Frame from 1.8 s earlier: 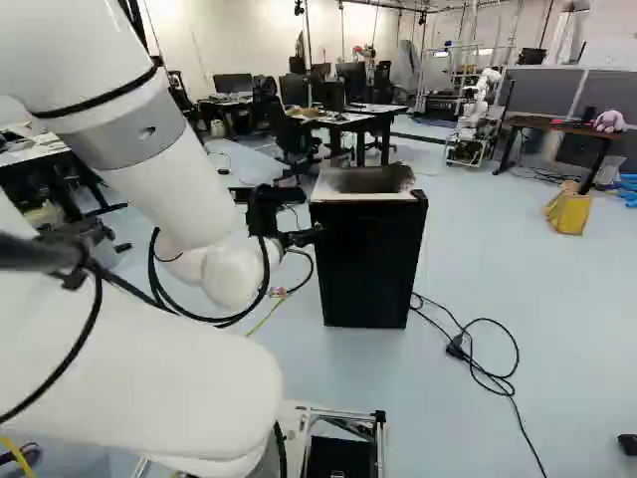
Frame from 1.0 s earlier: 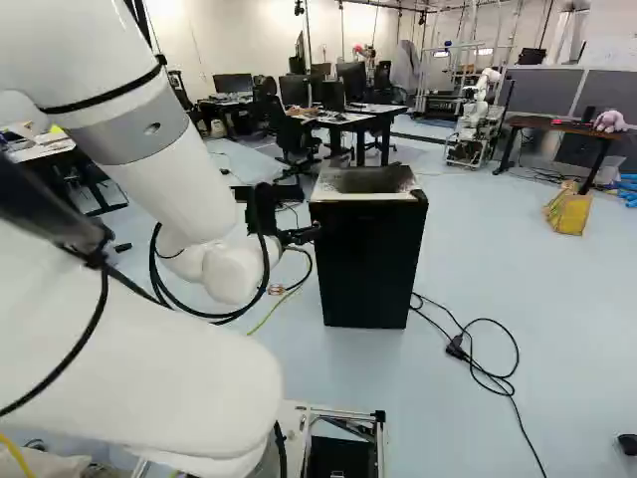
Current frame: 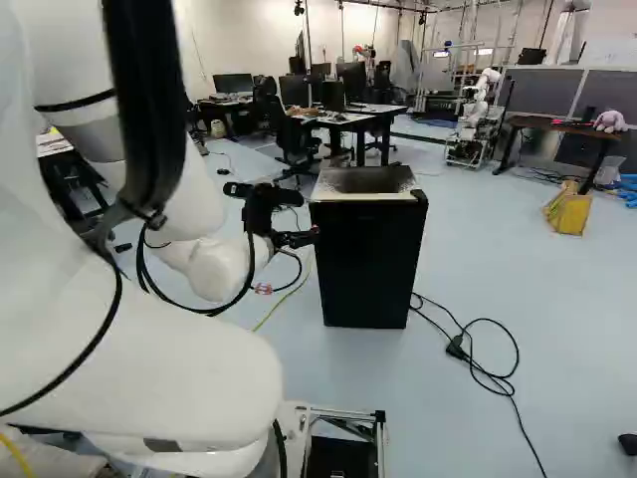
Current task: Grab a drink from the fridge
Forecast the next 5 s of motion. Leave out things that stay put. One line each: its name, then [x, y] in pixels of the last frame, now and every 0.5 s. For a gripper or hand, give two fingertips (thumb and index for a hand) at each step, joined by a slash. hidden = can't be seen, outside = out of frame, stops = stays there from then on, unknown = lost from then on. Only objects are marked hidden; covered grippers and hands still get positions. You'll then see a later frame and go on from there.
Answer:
gripper: [318, 231]/[282, 218] [315, 237]/[277, 222] [312, 241]/[273, 226] [308, 241]/[270, 226] [304, 241]/[270, 226] [301, 240]/[271, 224] [301, 237]/[275, 220] [302, 234]/[280, 214] [309, 233]/[289, 210] [316, 233]/[299, 209] [321, 232]/[304, 208]
hand on the left: outside [26, 377]/[38, 392] [32, 366]/[47, 381] [39, 361]/[52, 377] stops

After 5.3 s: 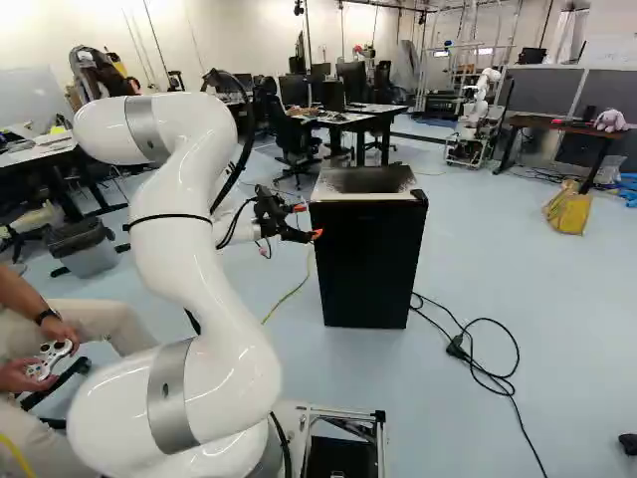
black mini fridge door: [367, 263] [367, 263] [367, 263] [367, 263] [367, 263] [367, 263] [366, 264] [366, 269] [367, 272] [370, 275] [374, 279]
gripper: [322, 231]/[307, 207] [323, 230]/[307, 209] [324, 228]/[307, 209] [326, 227]/[308, 208] [327, 226]/[309, 207] [329, 227]/[310, 207] [330, 229]/[310, 209] [329, 235]/[309, 217] [331, 241]/[310, 223] [341, 245]/[316, 227] [352, 251]/[328, 231]
hand on the right: [61, 343]/[74, 352] [50, 347]/[74, 351] [45, 349]/[74, 350] [44, 349]/[74, 350] [43, 349]/[74, 350] stops

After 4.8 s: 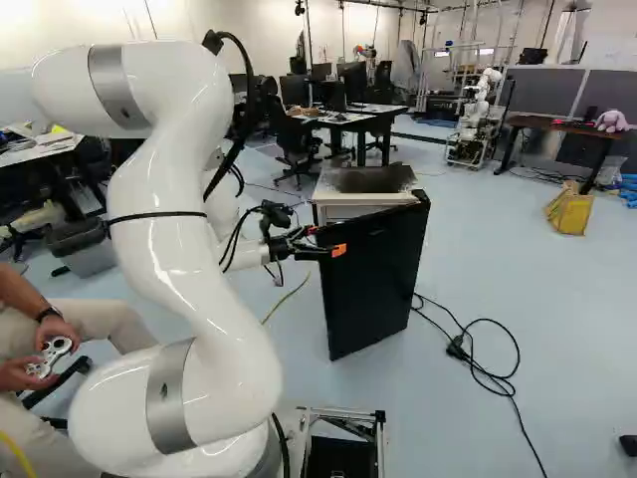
black mini fridge door: [371, 277] [377, 283] [384, 289] [397, 296] [408, 299] [423, 303] [438, 305] [448, 305] stops
gripper: [346, 248]/[320, 229] [359, 256]/[340, 234] [375, 268]/[357, 242] [393, 287]/[379, 257] [412, 300]/[405, 265] [433, 310]/[431, 270] [455, 314]/[457, 272] [462, 320]/[464, 276] [457, 307]/[440, 268] [441, 288]/[416, 259] [426, 276]/[395, 255]

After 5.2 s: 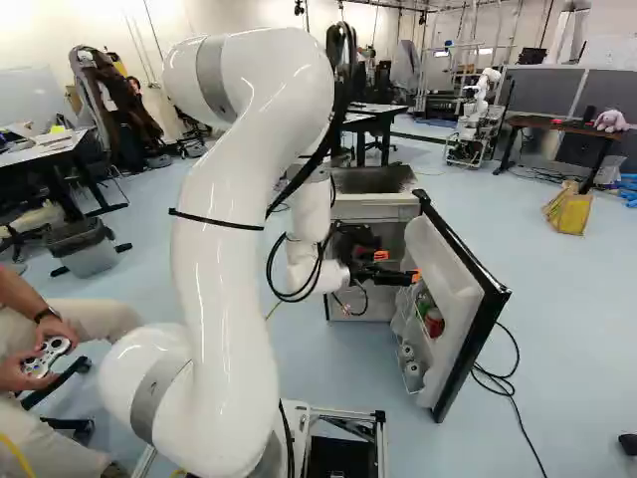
gripper: [420, 274]/[388, 255] [412, 268]/[377, 253] [405, 260]/[368, 249] [399, 256]/[360, 246] [391, 256]/[353, 248] [387, 258]/[348, 252] [384, 261]/[345, 256] [383, 264]/[344, 261] [381, 264]/[342, 261] [380, 261]/[342, 258] [378, 257]/[341, 255]
hand on the left: [41, 353]/[56, 376] [42, 353]/[56, 376] [43, 353]/[56, 376] [42, 353]/[56, 376] [42, 355]/[56, 376] [41, 356]/[56, 376] [41, 356]/[56, 376] [43, 356]/[57, 376] [50, 363]/[67, 378] [66, 363]/[81, 381] [83, 362]/[95, 383]
hand on the right: [38, 348]/[72, 349] [37, 348]/[72, 349] [36, 349]/[72, 349] [36, 349]/[72, 349] [39, 348]/[72, 349] [42, 347]/[72, 349] [43, 347]/[73, 349] [46, 348]/[74, 349] [54, 351]/[83, 352] [70, 350]/[98, 347] [86, 349]/[113, 343]

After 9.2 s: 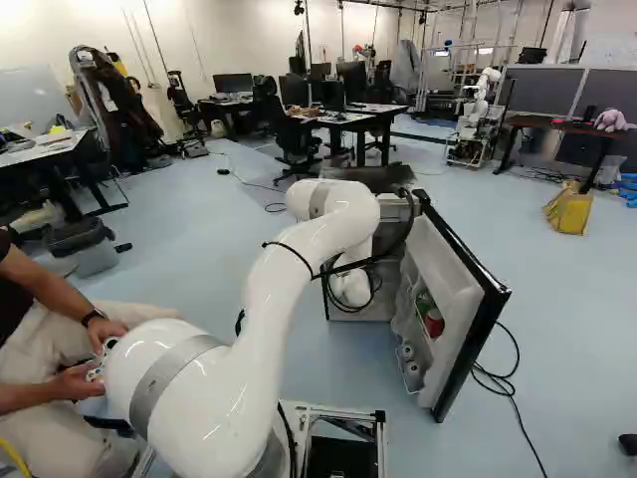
gripper: [375, 250]/[340, 249] [376, 249]/[341, 248] [376, 248]/[343, 247] [376, 247]/[344, 246] [373, 245]/[348, 245] [371, 244]/[350, 244] [370, 243]/[352, 243] [368, 241]/[353, 241] stops

